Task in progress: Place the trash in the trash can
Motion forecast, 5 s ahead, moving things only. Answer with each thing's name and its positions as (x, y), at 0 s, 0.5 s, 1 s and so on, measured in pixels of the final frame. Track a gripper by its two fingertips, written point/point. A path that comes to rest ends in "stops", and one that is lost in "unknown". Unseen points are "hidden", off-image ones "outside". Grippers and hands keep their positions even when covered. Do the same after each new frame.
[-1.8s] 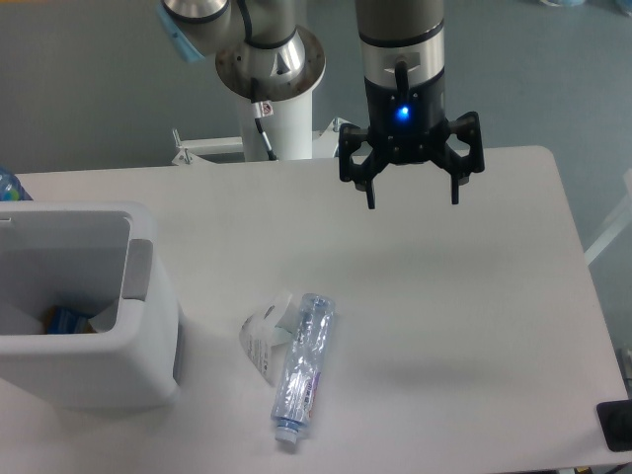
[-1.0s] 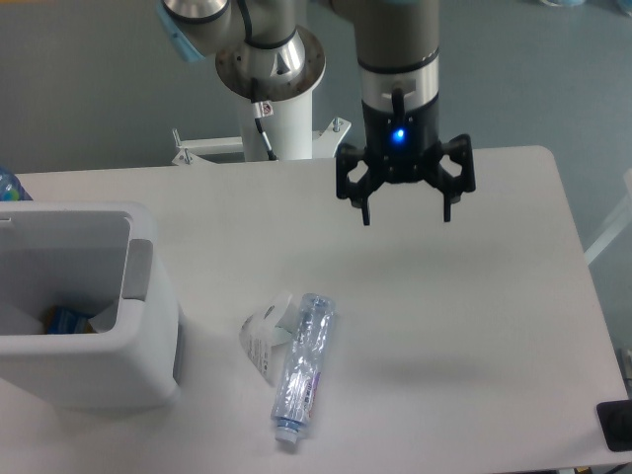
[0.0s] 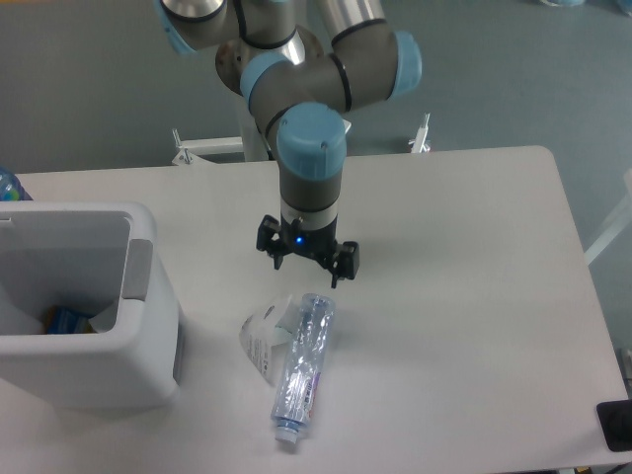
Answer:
white plastic wrapper: (268, 337) (268, 337) (268, 337) (250, 340) (253, 345) (260, 357) (175, 315) (91, 273) (42, 229) (65, 288) (71, 307)
gripper: (336, 280)/(284, 264) (320, 305)/(269, 289) (291, 306)/(291, 306) (270, 304)/(270, 304) (244, 298)/(244, 298) (259, 306)/(259, 306) (260, 297)/(260, 297) (107, 180)/(107, 180) (43, 200)/(22, 189) (88, 216)/(7, 180) (234, 250)/(154, 234)

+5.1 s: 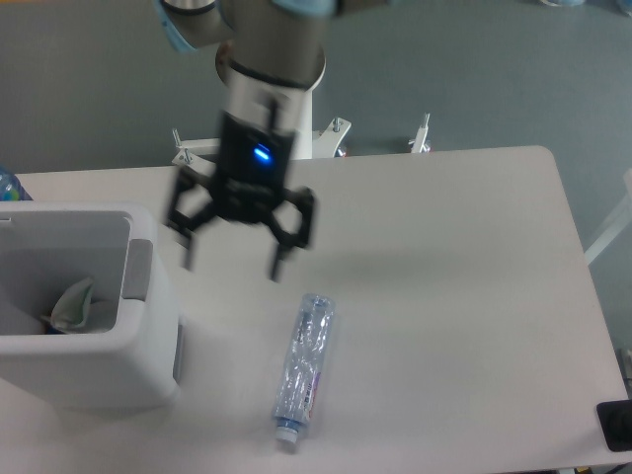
gripper: (272, 272)/(194, 261) (399, 350)/(330, 361) (408, 374)/(340, 373) (375, 409)/(312, 405) (333, 423)/(274, 417) (309, 437)/(252, 429) (310, 441)/(254, 433) (307, 440)/(266, 435) (299, 438)/(279, 435) (298, 437)/(283, 436) (355, 444)/(335, 445)

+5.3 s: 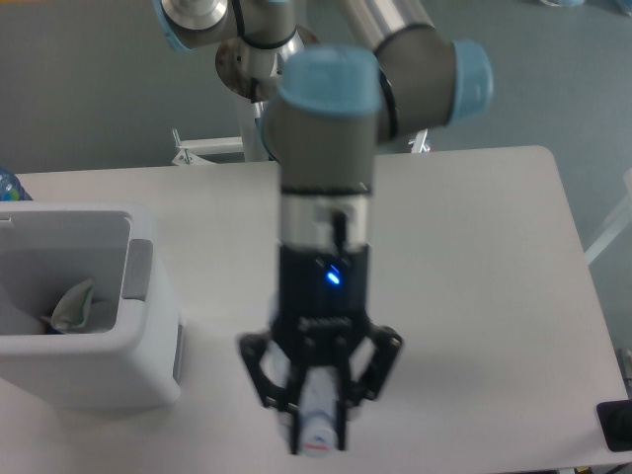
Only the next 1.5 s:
clear plastic bottle: (309, 367) (138, 320) (52, 284) (57, 308)
gripper: (356, 444)/(331, 447) (128, 373)/(97, 370) outside (7, 345)/outside

